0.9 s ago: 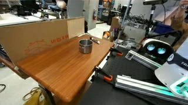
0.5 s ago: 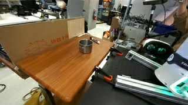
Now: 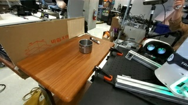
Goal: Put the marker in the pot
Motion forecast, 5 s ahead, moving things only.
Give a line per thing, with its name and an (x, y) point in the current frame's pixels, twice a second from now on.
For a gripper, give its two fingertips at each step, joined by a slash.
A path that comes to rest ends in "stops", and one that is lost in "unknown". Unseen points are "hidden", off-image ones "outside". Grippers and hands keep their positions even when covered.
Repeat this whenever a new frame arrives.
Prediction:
white marker with black cap: (95, 40) (95, 40) (95, 40) (95, 40) (95, 40) (95, 40) (95, 40) (95, 40) (95, 40) (95, 39) (89, 34)
gripper: outside (111, 1)/(106, 3) (107, 16)/(102, 16) (103, 25)/(97, 24) (103, 34)/(97, 34) (101, 37)/(94, 36) (99, 37)/(92, 37) (98, 40)/(92, 40) (96, 40)/(94, 40) (95, 39)/(93, 39) (90, 34)/(88, 34)

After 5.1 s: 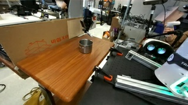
white marker with black cap: (88, 33) (83, 33) (82, 34) (81, 35) (82, 37) (83, 41) (83, 44) stops
gripper: (87, 33)/(86, 33) (81, 31)/(80, 31) (80, 31)/(79, 31) (79, 31)/(78, 32) (79, 34)/(77, 35) (82, 39)/(81, 40) (83, 38)/(79, 41) (85, 35)/(79, 40) (84, 31)/(77, 33) (86, 26)/(78, 27) unknown

